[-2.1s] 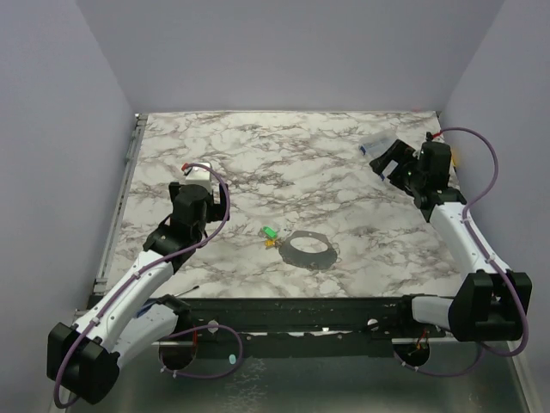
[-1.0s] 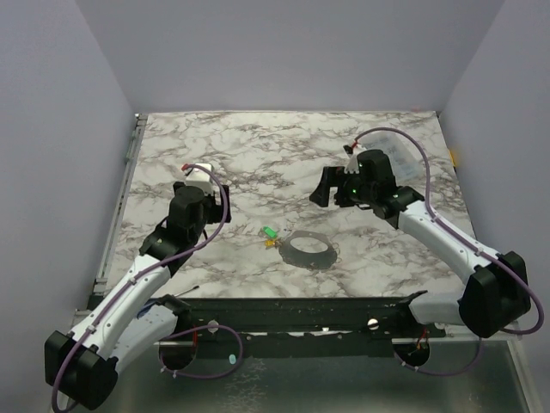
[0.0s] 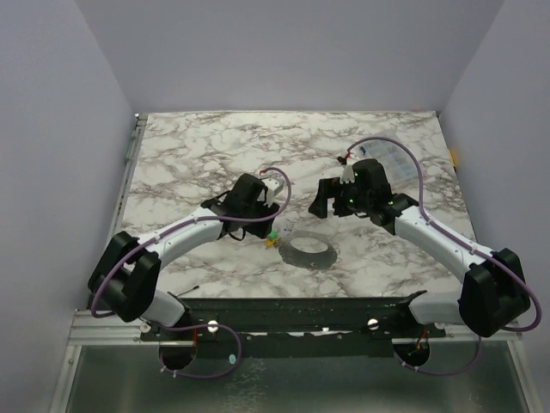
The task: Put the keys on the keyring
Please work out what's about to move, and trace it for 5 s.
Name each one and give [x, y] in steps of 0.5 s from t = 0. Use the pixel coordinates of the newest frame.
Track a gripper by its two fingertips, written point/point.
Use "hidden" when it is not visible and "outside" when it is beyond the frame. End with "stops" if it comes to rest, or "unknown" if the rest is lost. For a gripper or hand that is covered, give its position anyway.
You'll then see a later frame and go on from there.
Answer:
flat metal keyring plate: [308, 250] [308, 250] [308, 250] [308, 250] [308, 250] [308, 250] [308, 250] [306, 249] [304, 249] [297, 252] [294, 255]
key with yellow tag: [272, 244] [272, 244] [272, 244] [272, 244] hidden hidden hidden hidden hidden [273, 255] hidden
robot's left gripper: [259, 223]/[271, 230] [260, 227]/[269, 233] [261, 224]/[269, 229] [270, 221]/[280, 231] [284, 242]/[292, 254] [285, 253]/[291, 263] [287, 258]/[291, 265] [291, 262]/[291, 262] [295, 249]/[295, 249] [291, 243]/[291, 243] [289, 245]/[289, 245]
robot's right gripper: [310, 209]/[333, 205] [310, 210]/[333, 206] [310, 210]/[332, 206] [309, 213]/[331, 209] [319, 212]/[341, 207] [323, 215]/[345, 209] [323, 220]/[345, 214] [322, 223]/[344, 216] [322, 222]/[341, 213] [310, 236]/[318, 218] [301, 244]/[301, 230]

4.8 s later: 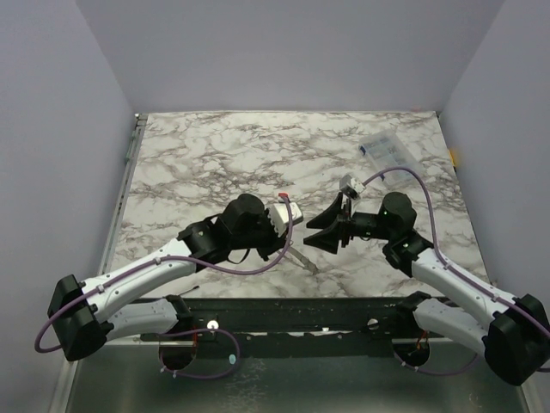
flat metal keyring plate: [295, 253] [292, 257] [289, 260] [287, 261] [285, 262] [286, 259] [289, 256] [291, 258] [291, 264] [290, 269] [284, 272]
key with yellow tag: hidden hidden hidden hidden hidden hidden hidden [294, 236] [293, 240] [290, 246] [289, 248]
robot's left gripper: [290, 243]/[290, 243] [290, 247]/[290, 247] [289, 248]/[289, 248] [289, 247]/[289, 247] [289, 248]/[289, 248] [288, 244]/[290, 249] [273, 221]/[286, 244] [270, 227]/[279, 254] [287, 248]/[288, 256] [289, 251]/[290, 257] [290, 252]/[291, 261]
robot's right gripper: [305, 240]/[307, 225] [298, 247]/[298, 233] [292, 253]/[291, 241] [290, 253]/[290, 245] [288, 251]/[288, 248] [289, 249]/[289, 249] [292, 243]/[292, 243] [296, 243]/[296, 243] [295, 250]/[295, 250] [293, 257]/[293, 257] [290, 258]/[290, 258]

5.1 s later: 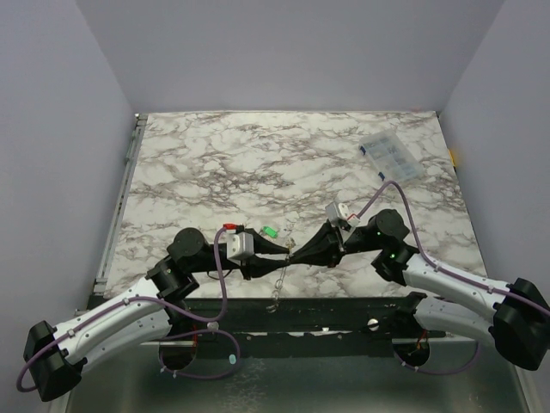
flat metal keyring plate: [282, 273] [278, 267] [278, 263] [283, 266] [288, 267] [289, 262] [289, 258] [290, 252] [287, 253] stops
robot's left gripper: [290, 252]/[291, 262] [290, 256]/[290, 256] [289, 254]/[289, 254] [288, 251]/[288, 251] [288, 251]/[288, 251] [288, 252]/[288, 252] [287, 252]/[287, 252] [284, 239]/[288, 258] [280, 236]/[285, 253] [281, 238]/[284, 251] [283, 241]/[286, 253]
robot's right gripper: [290, 258]/[290, 258] [289, 258]/[289, 258] [289, 262]/[287, 254] [289, 260]/[288, 249] [289, 250]/[289, 240] [291, 250]/[290, 244] [289, 248]/[289, 248] [292, 243]/[292, 243] [293, 240]/[293, 240] [293, 239]/[293, 239] [290, 243]/[290, 243]

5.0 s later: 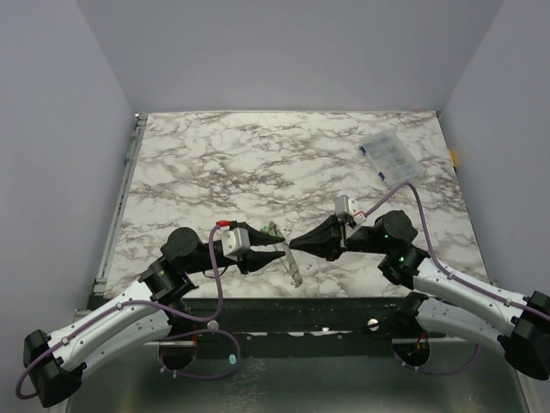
flat metal keyring plate: [286, 254] [284, 268] [285, 261] [276, 249] [266, 237] [256, 225] [219, 207] [211, 204] stops
robot's left gripper: [283, 241]/[286, 253] [284, 244]/[286, 251] [285, 247]/[285, 248] [284, 247]/[284, 247] [281, 242]/[281, 242] [251, 210]/[251, 210] [215, 194]/[215, 194] [205, 191]/[205, 191] stops
robot's right gripper: [290, 243]/[290, 242] [288, 248]/[288, 248] [285, 246]/[285, 246] [285, 254]/[284, 244] [288, 250]/[290, 230] [290, 199]/[305, 189] [271, 210]/[285, 207] [261, 213]/[279, 214] [258, 224]/[271, 227] [261, 225]/[271, 228] [264, 226]/[270, 227]

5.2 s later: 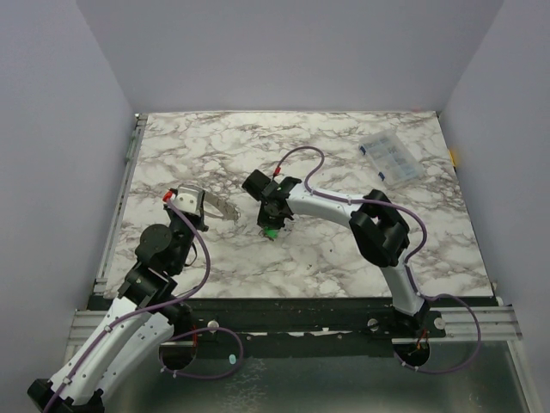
flat metal keyring plate: [209, 202] [217, 205] [226, 208] [234, 210] [252, 220] [264, 229] [267, 233] stops
key with green tag: [270, 232] [277, 228] [284, 223] [292, 218] [283, 226] [284, 236] [282, 233] [277, 231] [274, 228] [271, 226] [271, 225]
robot's left gripper: [203, 189]/[203, 189] [205, 190]/[205, 190] [218, 193]/[218, 193] [230, 198]/[230, 198] [249, 207]/[249, 207] [263, 217]/[263, 217] [266, 218]/[266, 218] [268, 221]/[268, 221] stops
robot's right gripper: [264, 226]/[270, 228] [268, 227]/[268, 227] [273, 213]/[273, 213] [292, 209]/[292, 209] [282, 219]/[283, 219] [282, 227]/[283, 226] [280, 224]/[280, 224] [275, 221]/[275, 221] [271, 217]/[271, 217] [268, 217]/[268, 216] [269, 212]/[269, 212]

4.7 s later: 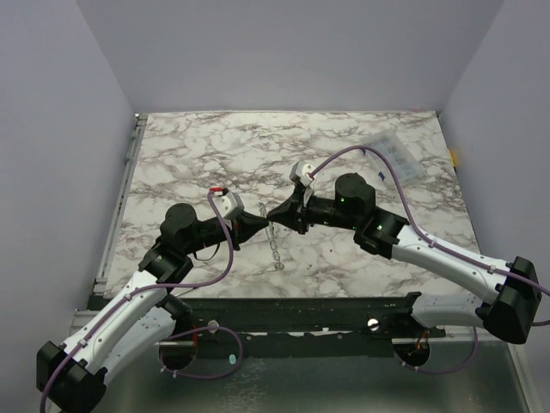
flat metal keyring plate: [272, 236] [271, 235] [269, 233] [268, 232] [270, 234] [271, 235] [273, 241] [276, 249] stops
key with green tag: [271, 225] [271, 225] [272, 223] [272, 221] [273, 224] [274, 227] [276, 235] [279, 243] stops
robot's left gripper: [269, 221]/[269, 221] [269, 222]/[269, 222] [269, 221]/[269, 221] [268, 220]/[268, 220] [268, 221]/[268, 221] [269, 222]/[269, 222] [272, 227]/[272, 227] [277, 238]/[277, 238] stops
robot's right gripper: [268, 215]/[268, 215] [269, 212]/[269, 212] [270, 208]/[270, 208] [271, 208]/[271, 207] [269, 211]/[276, 201] [283, 213]/[291, 199] [279, 240]/[285, 215] [280, 243]/[282, 226] [279, 241]/[279, 233] [279, 241]/[279, 236] [279, 239]/[279, 239]

